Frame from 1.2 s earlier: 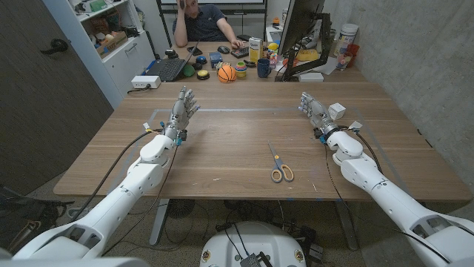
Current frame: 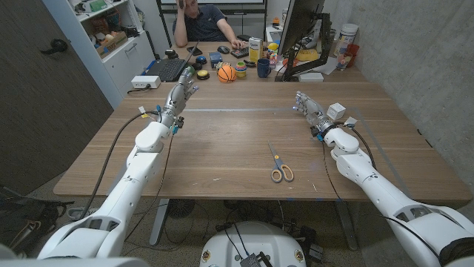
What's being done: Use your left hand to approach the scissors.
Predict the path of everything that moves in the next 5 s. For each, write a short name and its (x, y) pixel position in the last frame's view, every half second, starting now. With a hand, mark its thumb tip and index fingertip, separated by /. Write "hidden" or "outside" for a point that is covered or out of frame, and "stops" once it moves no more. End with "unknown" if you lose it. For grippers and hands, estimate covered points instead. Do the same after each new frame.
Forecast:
left robot hand: (199, 88)/(190, 67) (208, 74)/(202, 54) (217, 62)/(215, 44) (230, 57)/(231, 39) (251, 67)/(256, 44) (269, 84)/(278, 59) (280, 101)/(292, 74) (283, 115)/(297, 88) (286, 130)/(303, 101) (283, 141)/(303, 115) (280, 151)/(303, 128)

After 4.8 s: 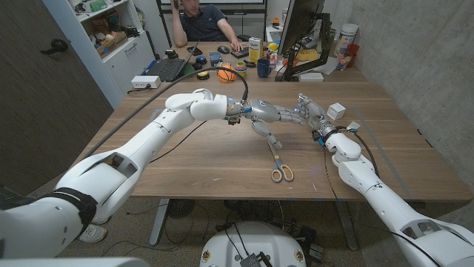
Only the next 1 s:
left robot hand: (281, 148)/(304, 123) (278, 156)/(302, 134) (276, 159)/(302, 141)

